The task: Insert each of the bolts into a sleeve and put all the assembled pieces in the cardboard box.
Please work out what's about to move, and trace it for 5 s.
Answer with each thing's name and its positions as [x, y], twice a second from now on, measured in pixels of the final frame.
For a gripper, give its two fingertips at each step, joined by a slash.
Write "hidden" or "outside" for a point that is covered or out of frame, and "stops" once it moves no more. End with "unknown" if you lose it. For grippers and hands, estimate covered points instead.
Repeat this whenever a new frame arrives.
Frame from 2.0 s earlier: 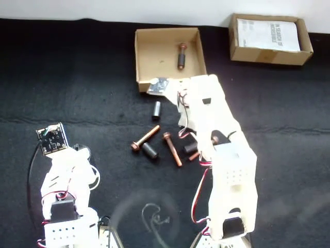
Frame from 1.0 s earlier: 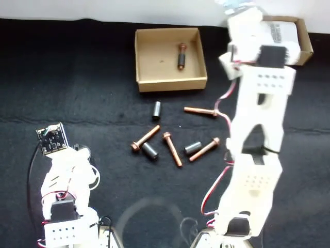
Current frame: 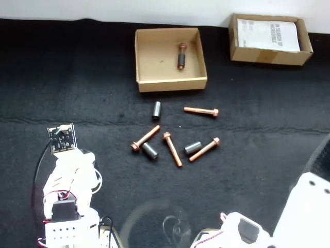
left gripper: [78, 150]/[81, 149] [77, 150]/[80, 149] [56, 127]/[60, 126] [39, 98]/[43, 98] [61, 74]/[65, 74] [116, 83]/[120, 84] [159, 94]/[163, 97] [185, 107]/[186, 114] [194, 112]/[193, 123] [195, 107]/[194, 120] [197, 107]/[197, 117]
right gripper: [329, 134]/[329, 138] [318, 158]/[329, 170] outside outside outside outside outside outside outside outside outside

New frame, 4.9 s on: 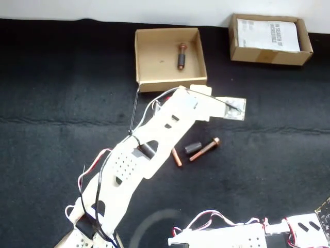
black metal sleeve: hidden hidden hidden hidden [246, 117] [206, 117] [206, 117] [197, 119] [192, 121] [188, 122] [189, 122]
copper bolt: hidden hidden hidden hidden hidden [32, 20] [57, 66] [95, 76] [138, 88] [175, 95] [187, 88]
left gripper: [196, 106]/[195, 118] [202, 109]/[201, 114] [182, 84]/[183, 89] [161, 59]/[165, 63] [114, 20]/[125, 22] [26, 22]/[44, 21] [51, 69]/[68, 69] [90, 78]/[103, 80] [134, 87]/[145, 90] [171, 93]/[181, 96] [183, 84]/[193, 88]
right gripper: outside outside outside outside [236, 113]/[252, 119] [198, 115]/[213, 117] [198, 115]/[213, 117] [188, 117]/[203, 119] [183, 119]/[199, 120] [180, 120]/[195, 121] [180, 120]/[195, 121]

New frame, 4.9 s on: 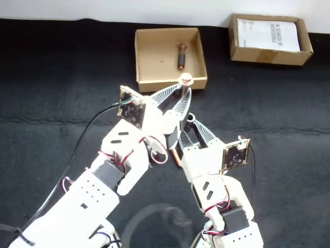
black metal sleeve: [189, 122] hidden hidden hidden hidden [189, 121] [191, 121] [194, 122] [198, 122] [205, 114] [203, 83]
copper bolt: [184, 88] [199, 85] [198, 89] [199, 94] [194, 101] [192, 111] [193, 117] [195, 119] [199, 120] [205, 112] [204, 81]
left gripper: [180, 85]/[190, 88] [195, 81]/[205, 85] [194, 85]/[204, 89] [195, 90]/[205, 94] [191, 97]/[200, 101] [188, 105]/[205, 113] [181, 103]/[203, 114] [166, 96]/[187, 105] [126, 92]/[139, 97] [78, 102]/[82, 102] [69, 124]/[72, 123]
right gripper: [180, 120]/[195, 121] [180, 120]/[195, 121] [180, 120]/[195, 121] [180, 121]/[195, 121] [180, 121]/[195, 121] [180, 120]/[195, 121] [182, 120]/[197, 120] [185, 119]/[200, 120] [189, 119]/[205, 121] [196, 110]/[212, 112] [194, 81]/[211, 81]

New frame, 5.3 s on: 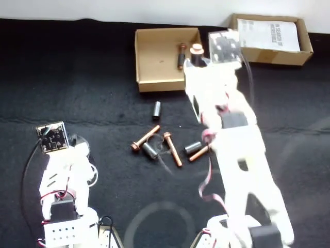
black metal sleeve: [196, 58] [184, 42] [171, 48] [158, 61] [148, 66] stops
copper bolt: [196, 56] [184, 41] [172, 49] [159, 64] [149, 69] stops
left gripper: [72, 136]/[75, 135] [75, 139]/[78, 138] [75, 139]/[78, 139] [75, 139]/[78, 139] [75, 139]/[78, 139] [75, 139]/[78, 139] [76, 141]/[79, 141] [76, 154]/[79, 154] [75, 167]/[78, 166] stops
right gripper: [188, 59]/[204, 58] [178, 47]/[192, 45] [173, 45]/[188, 42] [169, 45]/[186, 41] [171, 55]/[186, 51] [178, 65]/[192, 62] [192, 83]/[204, 81] [208, 116]/[218, 117] [207, 135]/[219, 141] [197, 140]/[210, 148] [188, 145]/[201, 153]

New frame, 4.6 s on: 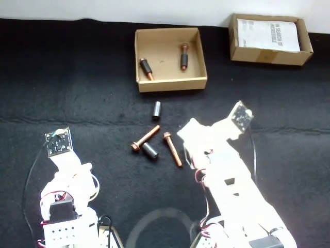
right gripper: [196, 141]/[209, 150] [186, 146]/[199, 153] [177, 146]/[190, 152] [176, 141]/[189, 146] [183, 139]/[196, 146] [188, 142]/[200, 149] [189, 144]/[198, 152] [190, 145]/[197, 152] [189, 139]/[197, 146] [197, 118]/[206, 124] [226, 113]/[238, 121]

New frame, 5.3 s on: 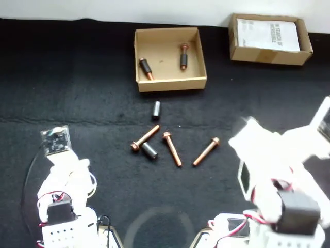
black metal sleeve: hidden [296, 167] [317, 193] hidden hidden hidden hidden hidden hidden hidden [283, 155]
copper bolt: [207, 151] [207, 151] [207, 151] [207, 151] [207, 151] [207, 151] [207, 151] [207, 151] [205, 136] [201, 110] [199, 94]
left gripper: [72, 162]/[75, 162] [85, 141]/[88, 141] [101, 129]/[104, 129] [156, 126]/[161, 128] [189, 133]/[198, 139] [201, 138]/[211, 146] [204, 141]/[212, 148] [206, 144]/[213, 150] [204, 129]/[211, 133] [199, 102]/[206, 105] [196, 86]/[204, 88]
right gripper: [249, 120]/[264, 130] [287, 159]/[301, 173] [307, 183]/[320, 200] outside outside outside outside outside outside outside [277, 150]/[289, 159]

